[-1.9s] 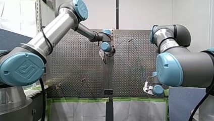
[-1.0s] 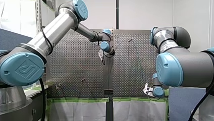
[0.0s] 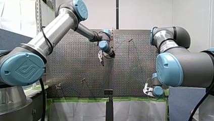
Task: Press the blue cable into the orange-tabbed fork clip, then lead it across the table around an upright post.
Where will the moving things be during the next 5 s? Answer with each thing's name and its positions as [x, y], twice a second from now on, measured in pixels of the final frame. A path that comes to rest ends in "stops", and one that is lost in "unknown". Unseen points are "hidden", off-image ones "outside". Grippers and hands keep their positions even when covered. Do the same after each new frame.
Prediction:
blue cable: [111, 72] [112, 73] [113, 74] [116, 75] [118, 76] stops
robot's left gripper: [113, 55] [116, 55] [115, 55] [116, 53] [117, 50] [117, 43] [118, 36] [121, 33] [124, 31] [124, 37] [122, 36]

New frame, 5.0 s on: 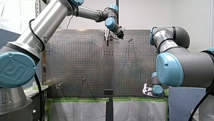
robot's left gripper: [122, 36] [123, 35] [124, 35] [125, 33] [124, 33] [125, 33] [123, 33] [120, 33] [121, 33] [120, 31] [118, 24]

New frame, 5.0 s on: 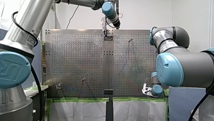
robot's left gripper: [118, 24] [114, 17] [110, 10] [111, 19] [110, 28] [108, 35] [104, 43] [98, 54] [94, 62] [98, 57] [95, 61]

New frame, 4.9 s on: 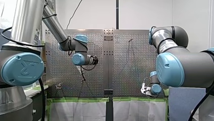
robot's left gripper: [96, 61] [92, 62] [90, 62] [88, 62] [88, 67] [87, 68] [87, 71] stops

